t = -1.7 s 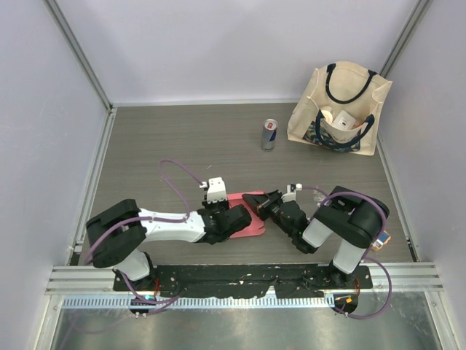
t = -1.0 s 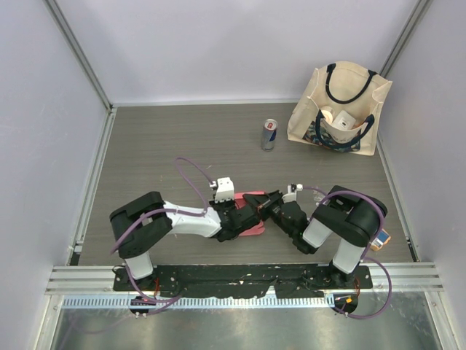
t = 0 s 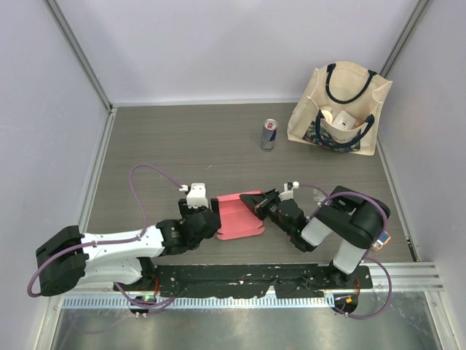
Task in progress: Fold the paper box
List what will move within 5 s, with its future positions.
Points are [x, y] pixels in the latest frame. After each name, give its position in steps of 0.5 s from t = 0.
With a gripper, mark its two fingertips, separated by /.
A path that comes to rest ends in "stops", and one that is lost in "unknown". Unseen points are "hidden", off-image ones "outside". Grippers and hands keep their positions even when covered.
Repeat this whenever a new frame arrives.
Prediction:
pink paper box: [240, 215] [239, 215] [237, 216] [233, 216] [230, 215] stops
robot's left gripper: [197, 210]/[218, 210] [211, 201]/[226, 201] [215, 200]/[218, 200] [210, 202]/[211, 202] [208, 202]/[209, 202] [206, 202]/[207, 202] stops
robot's right gripper: [241, 196]/[241, 197] [240, 196]/[240, 196] [241, 198]/[247, 204] [250, 194]/[260, 195] [242, 197]/[253, 197] [237, 196]/[248, 196] [237, 192]/[247, 192] [240, 194]/[244, 196] [246, 194]/[249, 196] [249, 205]/[249, 205] [250, 203]/[250, 203]

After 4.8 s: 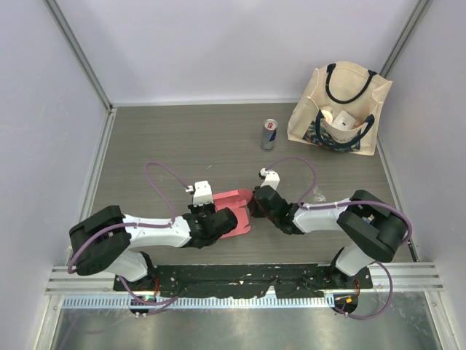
robot's right gripper: [250, 204]/[250, 204] [241, 204]/[242, 204] [240, 207]/[240, 207] [262, 189]/[273, 187] [248, 195]/[258, 190] [240, 201]/[241, 200] [240, 200]/[247, 198] [261, 188]/[272, 187] [246, 203]/[254, 198] [240, 205]/[247, 200] [234, 204]/[241, 198]

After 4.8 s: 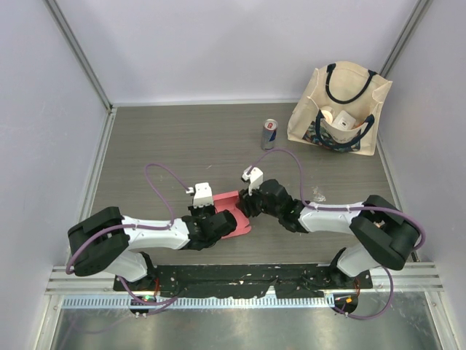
robot's left gripper: [204, 205]/[205, 205] [204, 206]/[206, 205] [203, 206]/[204, 205] [203, 207]/[204, 207] [203, 207]/[204, 207] [203, 207]/[205, 207] [206, 206]/[207, 206] [207, 206]/[208, 206] [197, 211]/[220, 205] [195, 204]/[209, 197] [201, 203]/[209, 199]
robot's right gripper: [237, 205]/[244, 199] [235, 200]/[239, 196] [236, 197]/[237, 197] [238, 201]/[241, 200] [240, 209]/[252, 203] [234, 206]/[244, 200] [240, 195]/[240, 195] [239, 199]/[250, 196] [258, 200]/[272, 199] [241, 195]/[252, 194] [238, 195]/[245, 195]

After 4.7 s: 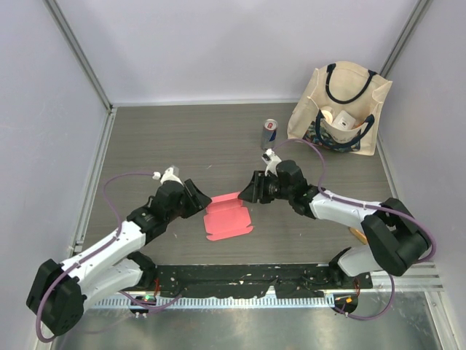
pink paper box: [227, 217] [227, 216] [227, 215] [227, 216] [227, 216] [227, 217] [227, 216] [223, 211] [222, 206] [221, 201] [218, 205]
robot's left gripper: [200, 204]/[210, 199] [203, 202]/[209, 200] [204, 202]/[207, 200] [186, 200]/[204, 193] [202, 214]/[217, 213] [218, 229]/[236, 237] [223, 223]/[241, 235] [227, 220]/[245, 236] [233, 217]/[243, 230] [237, 216]/[237, 216] [225, 188]/[225, 188]
robot's right gripper: [239, 197]/[246, 196] [238, 194]/[242, 194] [240, 194]/[242, 194] [255, 188]/[268, 188] [257, 221]/[265, 221] [252, 230]/[257, 232] [251, 227]/[254, 229] [248, 222]/[248, 223] [251, 222]/[251, 222] [266, 184]/[277, 192] [307, 178]/[324, 188]

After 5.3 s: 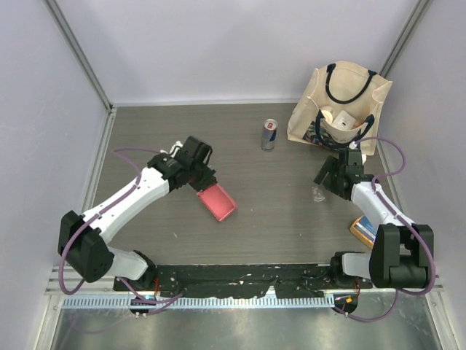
pink paper box: [216, 201] [217, 201] [213, 199] [209, 200] [208, 202] [208, 204] [208, 205] [207, 209] [206, 208] [205, 207] [214, 205]
small clear plastic bag: [319, 194] [315, 194] hidden hidden hidden [208, 209] [209, 211] [205, 215] [206, 214] [204, 215] [208, 213]
robot's left gripper: [215, 182]/[215, 182] [206, 182]/[206, 182] [203, 183]/[203, 183] [198, 184]/[198, 184] [196, 186]/[196, 186] [195, 187]/[195, 187] [195, 188]/[195, 188] [195, 191]/[195, 191] [194, 191]/[194, 190] [194, 190]/[194, 190] [181, 197]/[189, 171]
robot's right gripper: [317, 181]/[334, 191] [308, 189]/[321, 193] [288, 194]/[288, 194] [214, 209]/[215, 208] [210, 200]/[213, 196] [216, 207]/[227, 194] [228, 201]/[239, 191] [224, 197]/[231, 189] [228, 203]/[236, 193] [223, 200]/[227, 195] [229, 195]/[229, 194]

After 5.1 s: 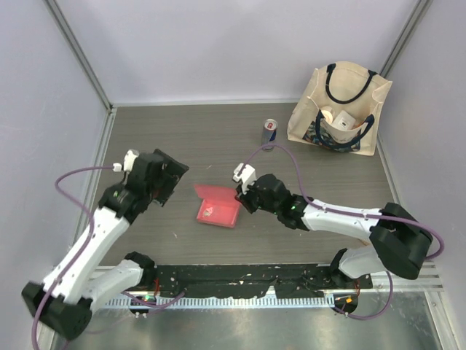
pink paper box: [218, 205] [225, 214] [228, 209] [229, 207] [230, 205] [229, 201] [226, 197] [227, 200] [228, 205] [228, 209] [224, 199]
small clear plastic bag: [210, 212] [217, 222] [220, 217] [221, 215] [223, 214] [225, 208] [227, 200] [227, 203] [226, 207] [225, 211] [222, 207]
robot's left gripper: [173, 190]/[187, 168] [195, 191]/[208, 191] [199, 196]/[214, 199] [199, 197]/[216, 200] [207, 194]/[212, 196] [210, 188]/[211, 188] [207, 181]/[208, 181] [212, 189]/[212, 189] [212, 193]/[212, 193] [211, 198]/[211, 198] [204, 201]/[204, 201]
robot's right gripper: [237, 196]/[237, 196] [243, 202]/[243, 202] [246, 199]/[246, 198] [245, 198]/[245, 198] [246, 196]/[246, 195] [246, 183]/[246, 183] [244, 182]/[244, 182] [248, 190]/[248, 190] [248, 194]/[249, 194] [247, 199]/[250, 199] [251, 204]/[268, 202]

